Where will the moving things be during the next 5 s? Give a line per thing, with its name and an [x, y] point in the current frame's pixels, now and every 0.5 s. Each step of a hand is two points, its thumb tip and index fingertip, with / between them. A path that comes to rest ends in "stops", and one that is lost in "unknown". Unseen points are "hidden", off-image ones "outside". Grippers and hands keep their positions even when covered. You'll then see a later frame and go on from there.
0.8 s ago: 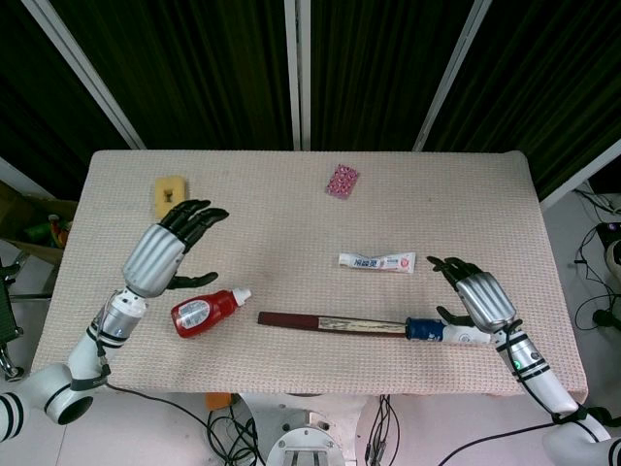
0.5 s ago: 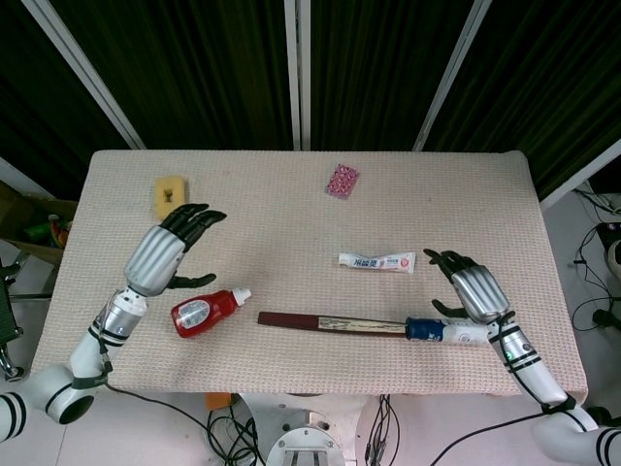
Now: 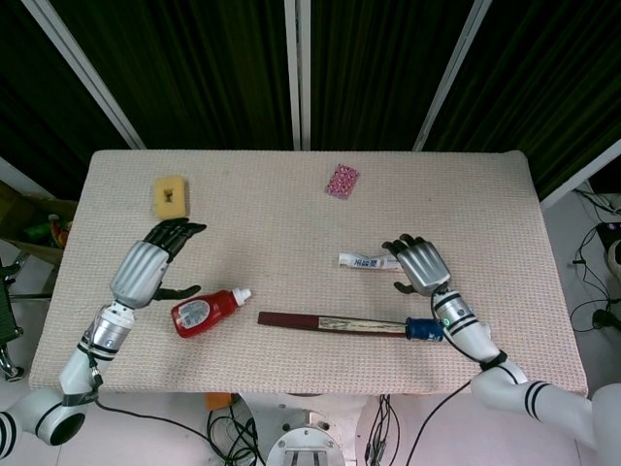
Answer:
white toothpaste tube: [376, 262] [376, 260] [377, 257] [366, 248] [344, 244] [322, 244] [317, 244] [315, 245] stops
left robot hand: [200, 287]/[206, 226] [194, 286]/[197, 225] [190, 285]/[192, 224] [197, 278]/[202, 225] [232, 266]/[244, 220] [274, 253]/[289, 215] [280, 246]/[292, 222] [283, 245]/[290, 225] [283, 243]/[288, 227] [282, 244]/[286, 229] [280, 245]/[283, 231]
right robot hand: [395, 283]/[382, 245] [381, 271]/[373, 244] [377, 262]/[370, 245] [367, 253]/[363, 239] [344, 249]/[340, 235] [323, 249]/[318, 234] [320, 250]/[314, 234] [317, 250]/[312, 235] [314, 250]/[309, 235] stops

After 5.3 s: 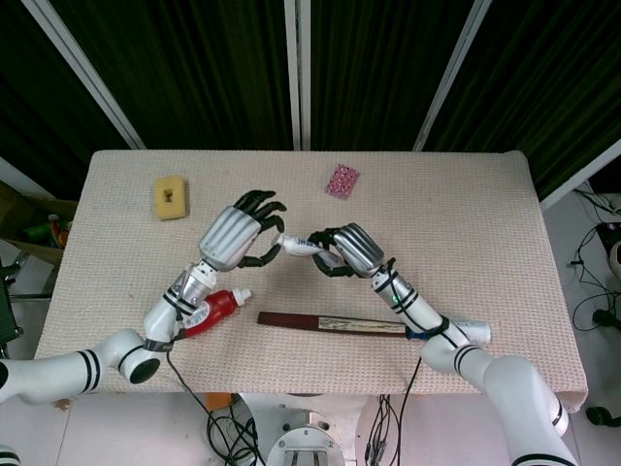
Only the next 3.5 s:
white toothpaste tube: [314, 249] [316, 256] [315, 259] [315, 261] [331, 256] [355, 252] [368, 261] [369, 263]
left robot hand: [278, 245]/[281, 232] [276, 243]/[277, 235] [271, 239]/[280, 229] [276, 242]/[286, 227] [254, 233]/[263, 212] [226, 234]/[233, 210] [189, 239]/[191, 214] [128, 254]/[126, 229]
right robot hand: [314, 255]/[309, 241] [314, 260]/[309, 245] [314, 264]/[308, 249] [314, 266]/[308, 252] [333, 260]/[326, 246] [358, 256]/[346, 238] [393, 262]/[371, 224] [473, 263]/[466, 213]

